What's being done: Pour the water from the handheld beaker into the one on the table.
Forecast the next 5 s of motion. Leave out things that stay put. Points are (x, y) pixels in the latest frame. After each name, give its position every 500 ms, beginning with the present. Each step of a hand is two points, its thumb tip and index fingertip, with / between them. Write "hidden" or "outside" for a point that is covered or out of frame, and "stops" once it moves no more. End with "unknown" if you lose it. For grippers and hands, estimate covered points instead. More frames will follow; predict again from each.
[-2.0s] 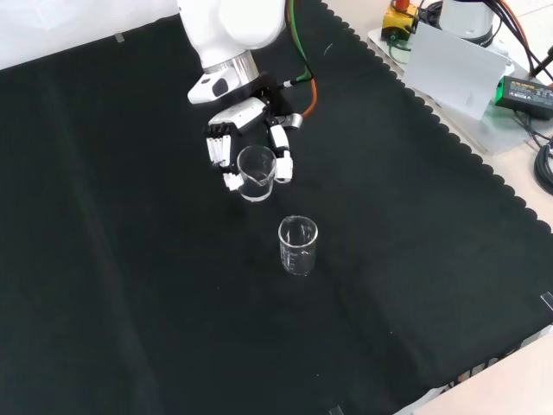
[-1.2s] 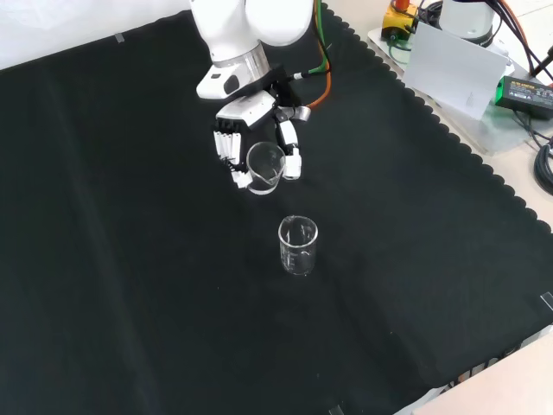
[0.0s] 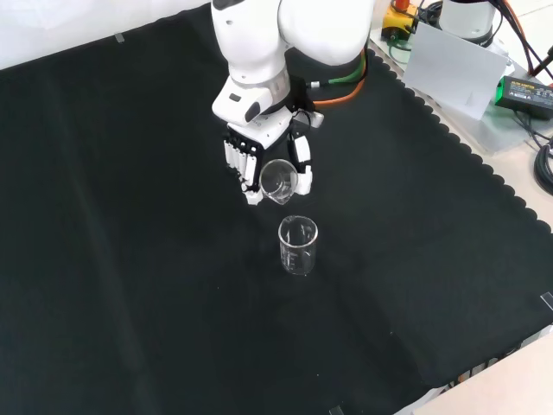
clear glass beaker: (278, 181) (280, 188) (283, 192) (288, 194) (291, 195) (293, 195) (294, 195) (296, 196) stops
white five-fingered robot hand: (302, 190)/(256, 201) (303, 197)/(257, 208) (305, 201)/(261, 213) (309, 201)/(265, 214) (313, 201)/(269, 214) (315, 201)/(271, 215) (316, 201)/(272, 216) stops

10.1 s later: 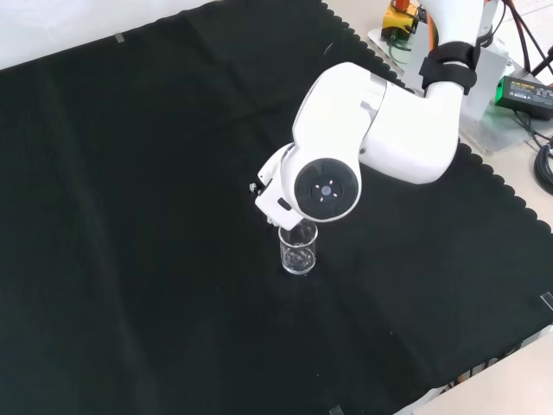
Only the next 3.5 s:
clear glass beaker: (300, 205) (299, 207) (300, 207) (300, 203) (301, 198) (302, 193) (296, 182) (296, 179)
white five-fingered robot hand: (319, 207)/(276, 223) (318, 208)/(276, 224) (319, 209)/(278, 224) (320, 205)/(278, 220) (321, 201)/(278, 215) (321, 196)/(277, 211) (318, 188)/(272, 201) (318, 184)/(270, 197)

